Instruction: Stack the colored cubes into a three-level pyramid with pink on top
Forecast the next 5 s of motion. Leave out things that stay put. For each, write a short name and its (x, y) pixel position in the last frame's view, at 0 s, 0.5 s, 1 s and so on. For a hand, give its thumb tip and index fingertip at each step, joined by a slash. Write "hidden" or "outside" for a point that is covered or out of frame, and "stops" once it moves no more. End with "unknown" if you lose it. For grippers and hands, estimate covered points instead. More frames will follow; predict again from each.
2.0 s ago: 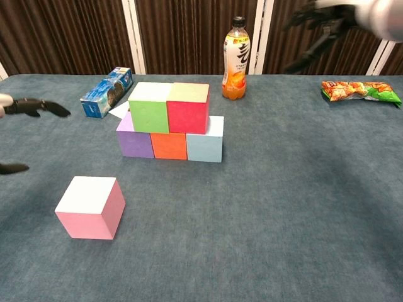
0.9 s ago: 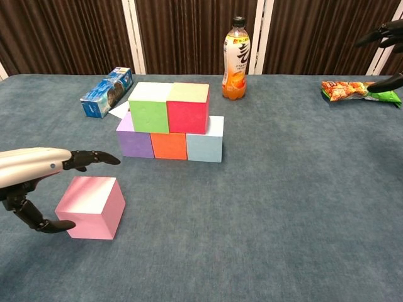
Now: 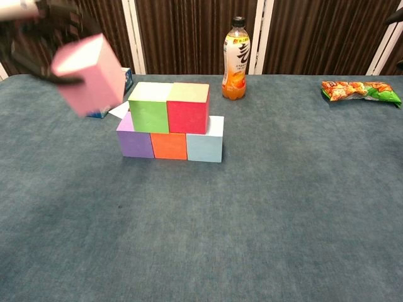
pink cube: (89, 75) (137, 43) (159, 60) (167, 66) (170, 70) (168, 70) (165, 70) stops
left robot hand: (84, 80)/(103, 35) (133, 43)/(142, 11) (156, 61)/(179, 30) (165, 67)/(190, 39) (169, 71)/(194, 44) (168, 70)/(191, 43) (166, 71)/(188, 39) (166, 72)/(188, 39) (167, 73)/(188, 38) (166, 74)/(188, 31) (160, 72)/(189, 31)

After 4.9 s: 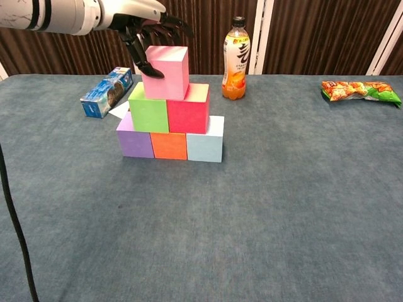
left robot hand: (164, 77)/(193, 36) (145, 55)/(172, 7) (72, 88)/(96, 40) (73, 119)/(86, 117) (94, 129)/(105, 140) (100, 133)/(108, 140) (114, 136)/(120, 142) (121, 138)/(124, 139) (124, 138)/(125, 138) (113, 134)/(118, 137) (84, 111)/(91, 115)
right robot hand: outside outside (399, 78)/(377, 48) (330, 83)/(307, 87) (273, 111)/(256, 125) (253, 120)/(238, 133) (239, 120)/(227, 133) (235, 120)/(225, 132) (235, 119)/(226, 131) (251, 112)/(238, 122) (286, 89)/(266, 99)

